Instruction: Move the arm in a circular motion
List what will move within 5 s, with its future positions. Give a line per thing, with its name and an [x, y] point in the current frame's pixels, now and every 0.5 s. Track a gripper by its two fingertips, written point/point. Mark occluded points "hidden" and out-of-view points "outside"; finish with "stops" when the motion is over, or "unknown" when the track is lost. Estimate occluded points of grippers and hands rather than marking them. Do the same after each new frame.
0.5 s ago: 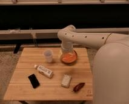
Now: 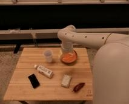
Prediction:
robot's right gripper: [61, 57]/[74, 52] [61, 57]/[74, 52] [61, 57]/[74, 52] [61, 56]/[73, 52] [61, 54]/[74, 50] [59, 51]/[72, 48] [59, 50]/[71, 46] [57, 49]/[70, 45] [55, 48]/[67, 44] [51, 48]/[63, 43] [48, 49]/[60, 45]

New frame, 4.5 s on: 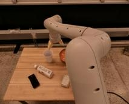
robot's right gripper: [51, 48]/[63, 43] [48, 49]/[60, 45] [46, 50]/[58, 45] [44, 52]/[57, 47] [46, 52]/[59, 47] [45, 54]/[59, 48] [48, 55]/[61, 49] [50, 55]/[64, 50] [51, 56]/[66, 51] [53, 58]/[68, 53] [56, 58]/[70, 54]

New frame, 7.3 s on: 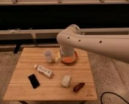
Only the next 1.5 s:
robot's right gripper: [59, 59]/[74, 55] [59, 58]/[75, 55] [61, 58]/[77, 55] [68, 53]/[83, 52]

